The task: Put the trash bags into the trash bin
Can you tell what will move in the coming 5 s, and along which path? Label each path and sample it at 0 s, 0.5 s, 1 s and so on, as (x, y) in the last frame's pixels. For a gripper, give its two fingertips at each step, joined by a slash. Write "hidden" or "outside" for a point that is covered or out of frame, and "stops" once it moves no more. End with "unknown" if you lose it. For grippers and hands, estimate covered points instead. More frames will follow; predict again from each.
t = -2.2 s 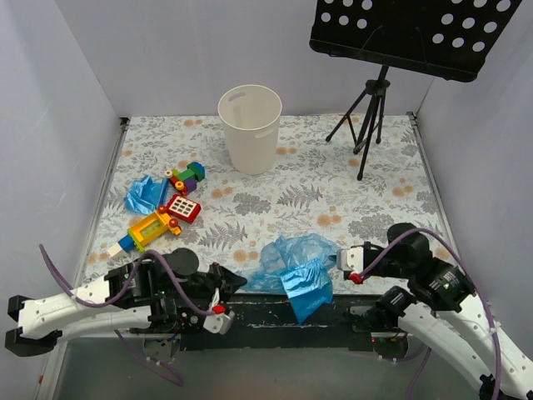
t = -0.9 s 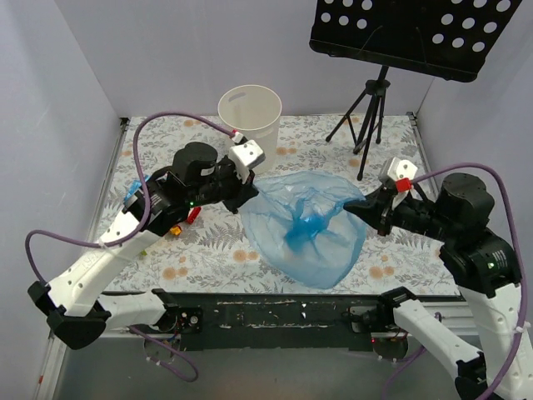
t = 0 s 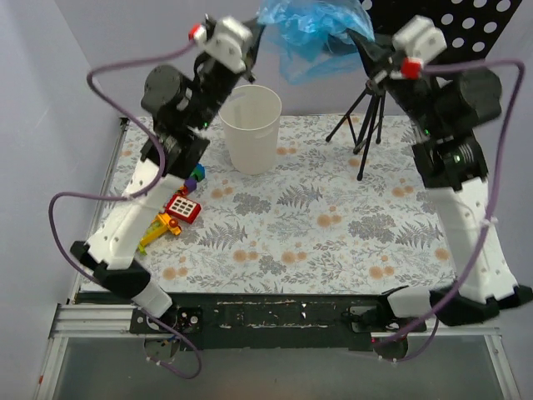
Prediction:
unfolded blue trash bag: (315, 35) (314, 53) (314, 71) (313, 78) (314, 67) (315, 57) (302, 291) (323, 171) (313, 200) (300, 239) (305, 145)
robot's left gripper: (268, 17)/(270, 19) (252, 267)/(252, 269) (291, 127)/(292, 129) (258, 195)/(259, 196) (261, 181)/(262, 182) (271, 51)/(272, 53) (267, 271)/(267, 273) (296, 167)/(297, 169) (261, 197)/(261, 198) (249, 218)/(250, 219) (273, 70)/(274, 71)
robot's right gripper: (349, 30)/(349, 30) (337, 247)/(337, 247) (326, 133)/(326, 133) (339, 227)/(339, 227) (333, 197)/(333, 197) (359, 80)/(359, 80) (340, 254)/(340, 254) (330, 158)/(330, 158) (340, 217)/(340, 217) (340, 227)/(340, 227) (336, 85)/(336, 85)

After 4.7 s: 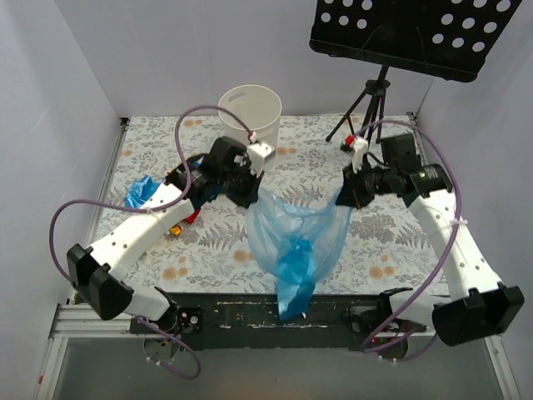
unfolded blue trash bag: (297, 242) (311, 65) (303, 238) (297, 236) (292, 148) (352, 20) (290, 244) (297, 234) (293, 216) (294, 232) (311, 210)
robot's left gripper: (256, 197)/(257, 198) (267, 55)/(269, 56) (266, 278)/(265, 279) (257, 205)/(258, 206) (251, 104)/(253, 105) outside (232, 260)/(232, 262) (262, 184)/(263, 185) outside (249, 266)/(248, 268) (304, 72)/(306, 74)
robot's right gripper: (335, 201)/(335, 201) (350, 77)/(350, 77) (323, 250)/(323, 250) (329, 226)/(329, 226) (318, 109)/(318, 109) outside (344, 236)/(344, 236) (333, 193)/(333, 193) outside (324, 249)/(324, 249) (343, 61)/(343, 61)

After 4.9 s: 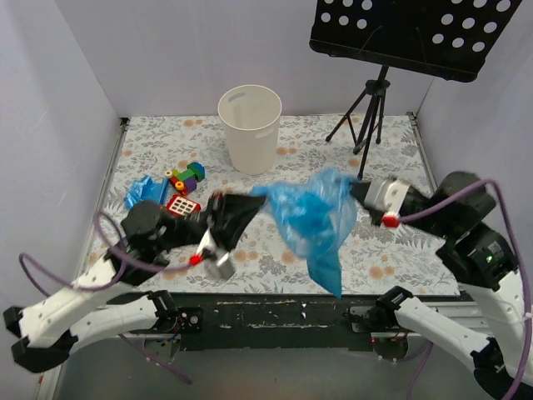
unfolded blue trash bag: (315, 218) (303, 194) (301, 237) (311, 221) (318, 191) (322, 174) (321, 176) (314, 185) (308, 169) (306, 151) (303, 135)
robot's left gripper: (272, 191)/(272, 193) (261, 220)/(261, 221) (250, 227)/(250, 228) (266, 165)/(282, 199) (274, 164)/(278, 206) (272, 160)/(288, 196) (301, 160)/(315, 178) (313, 177)/(314, 178) (318, 130)/(319, 131) (298, 93)/(299, 94) (297, 81)/(299, 82)
robot's right gripper: (332, 177)/(332, 177) (336, 211)/(336, 211) (340, 235)/(340, 235) (333, 176)/(333, 176) (334, 143)/(334, 143) (333, 132)/(333, 132) (329, 134)/(329, 134) (326, 144)/(326, 144) (324, 166)/(345, 154) (329, 155)/(353, 141) (325, 183)/(338, 160)

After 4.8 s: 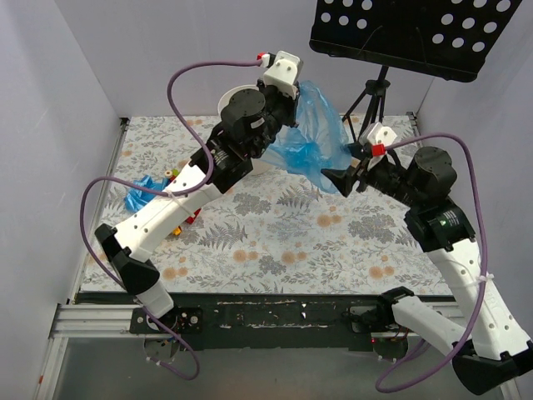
unfolded blue trash bag: (306, 140) (300, 130) (300, 119) (309, 107) (308, 107) (298, 110) (275, 118) (271, 114) (271, 111) (271, 137) (276, 167)
robot's left gripper: (299, 87)/(301, 87) (292, 69)/(294, 69) (293, 63)/(294, 63) (292, 53)/(293, 53) (293, 54)/(294, 55) (278, 57)/(280, 57) (256, 69)/(258, 69) (258, 65)/(260, 65) (258, 55)/(259, 55) (254, 88)/(255, 89) (256, 153)/(257, 154)
robot's right gripper: (322, 168)/(338, 147) (330, 181)/(353, 155) (318, 163)/(335, 141) (297, 166)/(312, 137) (297, 160)/(311, 134) (297, 159)/(297, 159) (294, 194)/(298, 170) (275, 177)/(281, 152) (277, 163)/(284, 145) (291, 167)/(291, 167) (313, 219)/(313, 219)

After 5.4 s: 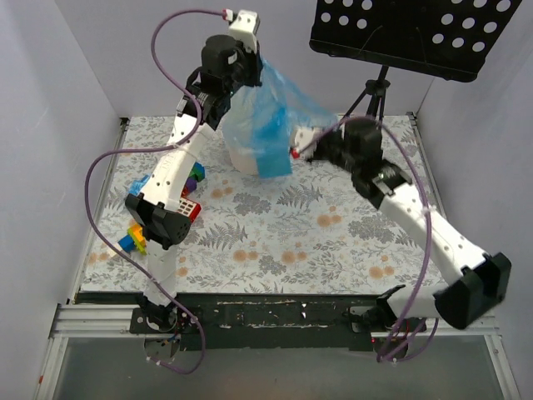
unfolded blue trash bag: (272, 119) (294, 208) (300, 285) (294, 240) (295, 182) (311, 160) (327, 138) (313, 138) (299, 139) (288, 134) (300, 97)
robot's left gripper: (263, 63)/(264, 64) (316, 73)/(318, 75) (281, 261)/(281, 262) (267, 176)/(268, 178) (288, 127)/(290, 128) (299, 99)/(300, 100) (290, 93)/(292, 95) (282, 86)/(284, 88) (269, 95)/(271, 96) (253, 93)/(255, 95) (258, 178)/(259, 179)
robot's right gripper: (304, 133)/(304, 133) (315, 132)/(315, 132) (337, 272)/(337, 272) (349, 265)/(344, 243) (312, 203)/(323, 169) (306, 163)/(327, 135) (342, 142)/(373, 119) (363, 134)/(397, 118) (348, 127)/(379, 112) (324, 148)/(330, 142) (329, 204)/(329, 204)

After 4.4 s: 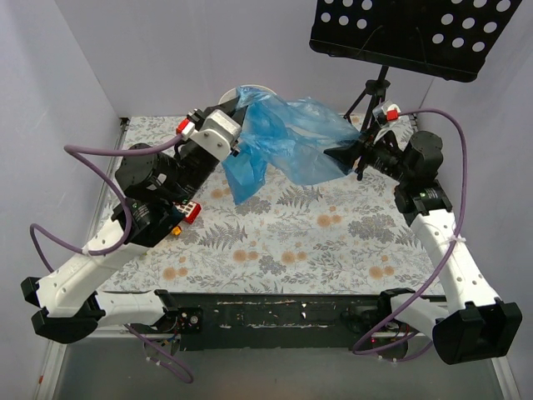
unfolded blue trash bag: (286, 139) (298, 103) (309, 66) (320, 30) (313, 147) (304, 252) (288, 83) (338, 129) (333, 89) (327, 44) (335, 2)
robot's left gripper: (252, 89)/(254, 90) (257, 162)/(258, 163) (262, 180)/(263, 181) outside (273, 261)/(273, 263) (266, 239)/(266, 240) (246, 48)/(248, 48) (300, 140)/(301, 142) (237, 276)/(237, 278) (265, 173)/(266, 174) outside
robot's right gripper: (325, 149)/(336, 139) (327, 184)/(327, 184) (336, 196)/(336, 196) outside (331, 244)/(331, 244) (338, 230)/(338, 230) (330, 57)/(330, 57) (355, 122)/(355, 122) (345, 265)/(345, 265) (329, 159)/(329, 159) outside

